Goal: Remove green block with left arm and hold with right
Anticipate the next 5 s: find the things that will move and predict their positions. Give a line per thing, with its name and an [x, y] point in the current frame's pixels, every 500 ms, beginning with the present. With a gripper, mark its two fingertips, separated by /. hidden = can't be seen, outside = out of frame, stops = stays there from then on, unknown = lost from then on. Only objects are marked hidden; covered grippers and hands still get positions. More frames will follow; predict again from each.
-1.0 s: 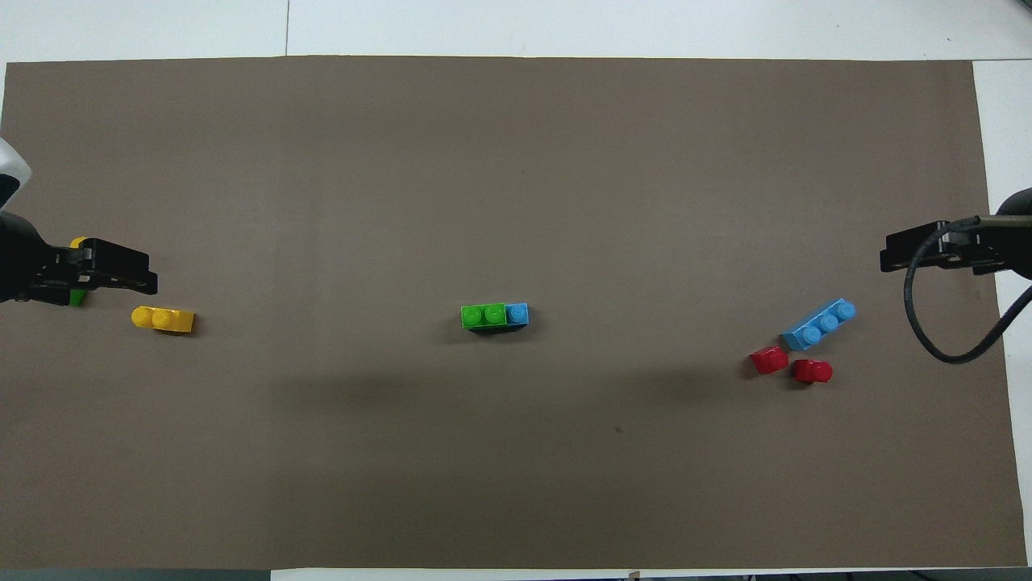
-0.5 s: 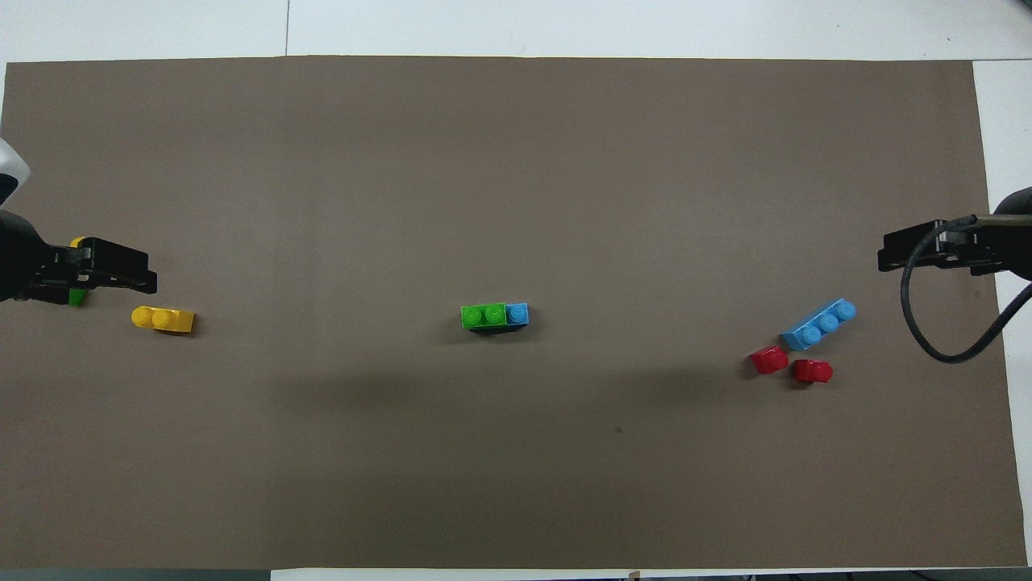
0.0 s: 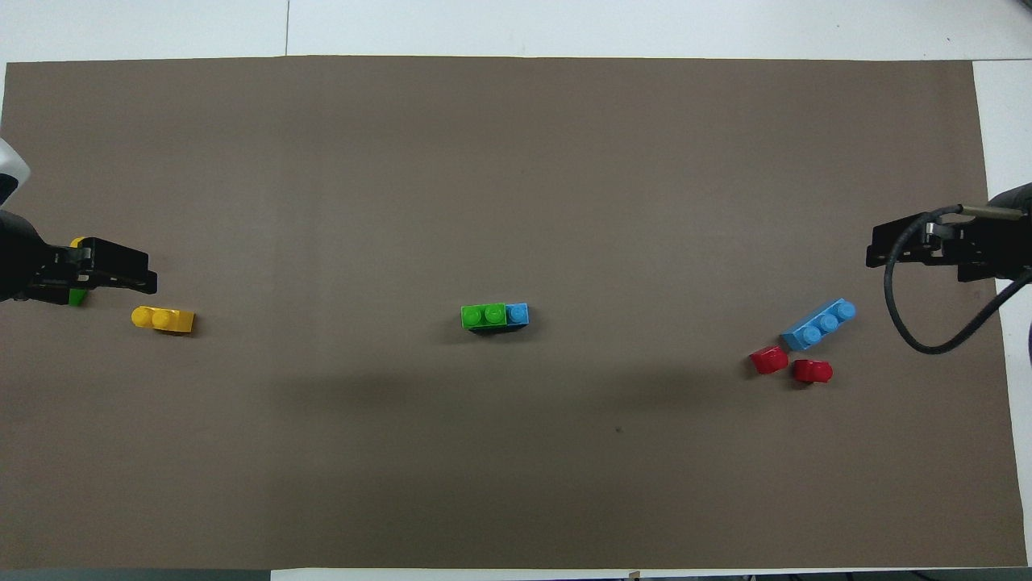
green block: [484, 316] [484, 316] [484, 316] [484, 316] [484, 316] [484, 316] [484, 315] [482, 303] [482, 302] hidden [451, 286]
robot's left gripper: [144, 281]/[59, 292] [183, 233]/[111, 277] [282, 247]/[244, 315] [363, 288]/[354, 361] [430, 312]/[440, 378] [450, 296]/[466, 357] [454, 288]/[472, 347] [458, 285]/[476, 342] [466, 276]/[484, 332] [474, 290]/[480, 312] [463, 283]/[469, 306]
robot's right gripper: [795, 308]/[739, 248] [656, 316]/[638, 246] [575, 315]/[569, 249] [543, 332]/[539, 271] [524, 335]/[520, 276] [521, 333]/[518, 276] [520, 326]/[517, 284] [517, 312]/[516, 292] stops

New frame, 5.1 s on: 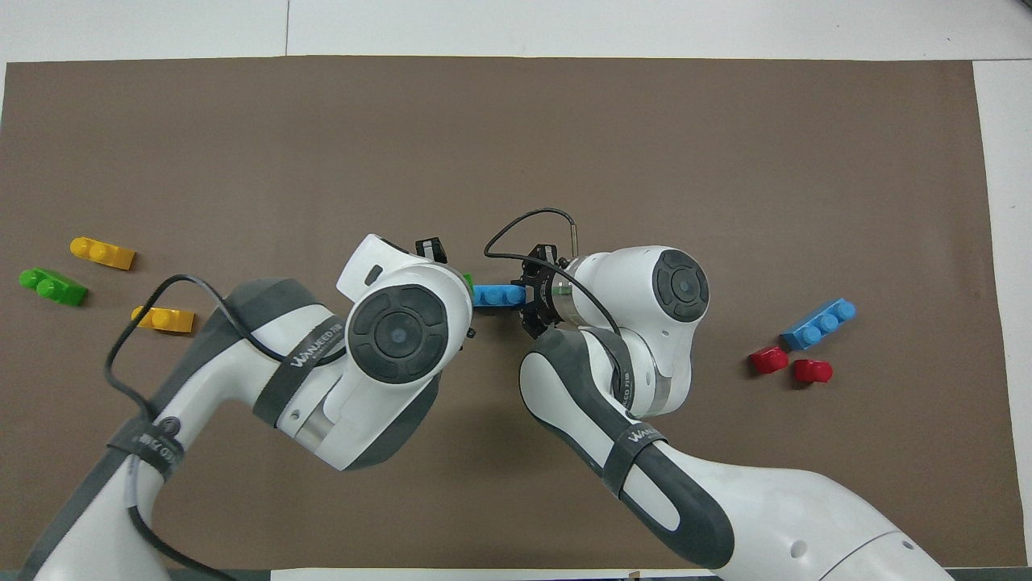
green block: [451, 286] [348, 272] [252, 258] [208, 249] [214, 241] stops
long blue block: [501, 295] [598, 253] [716, 265] [748, 283] stops
robot's left gripper: [443, 275]/[448, 299] [332, 256]/[332, 282] [221, 239]/[213, 264] [208, 230]/[197, 251] [217, 225]/[206, 244] [220, 218]/[205, 244] [205, 182]/[174, 231] [159, 178]/[101, 218] [113, 237]/[28, 257] [119, 285]/[30, 296] [122, 293]/[35, 299]
robot's right gripper: [517, 306]/[517, 285] [636, 258]/[631, 236] [781, 272]/[775, 252] [767, 287]/[760, 268] [774, 297]/[761, 254] [828, 279]/[792, 224] [952, 267]/[875, 242] [1013, 258]/[923, 249] [1006, 255]/[917, 250] [1015, 246]/[924, 240] [1016, 245]/[926, 240]

